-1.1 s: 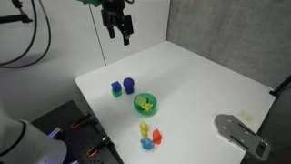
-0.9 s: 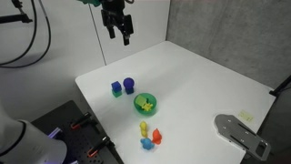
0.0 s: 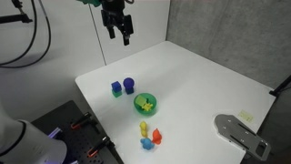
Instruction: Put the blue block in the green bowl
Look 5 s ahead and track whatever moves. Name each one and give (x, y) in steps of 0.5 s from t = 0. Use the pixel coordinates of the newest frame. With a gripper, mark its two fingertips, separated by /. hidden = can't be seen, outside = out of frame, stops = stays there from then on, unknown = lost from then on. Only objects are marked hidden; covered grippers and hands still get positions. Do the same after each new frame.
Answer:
blue block: (116, 87) (116, 87) (116, 87) (116, 87) (116, 87) (116, 87) (116, 87) (116, 87) (116, 87) (116, 87) (119, 79)
gripper: (126, 46)/(113, 39) (129, 49)/(117, 42) (131, 55)/(119, 49) (129, 65)/(118, 59) (129, 72)/(119, 67) (124, 78)/(114, 73) (119, 82)/(111, 77) (120, 85)/(113, 80) (119, 88)/(112, 83) (117, 88)/(113, 85) (118, 81)/(114, 78)

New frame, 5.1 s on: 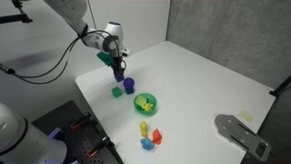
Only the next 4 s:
blue block: (119, 77) (131, 78) (143, 79) (151, 89) (152, 97) (151, 101) stops
gripper: (119, 78)/(115, 75) (131, 72)/(127, 68) (143, 80)/(139, 76) (151, 90)/(147, 86) (153, 98)/(149, 94) (151, 102)/(147, 98) (152, 99)/(146, 92) (148, 83)/(140, 76) (142, 69)/(133, 63)

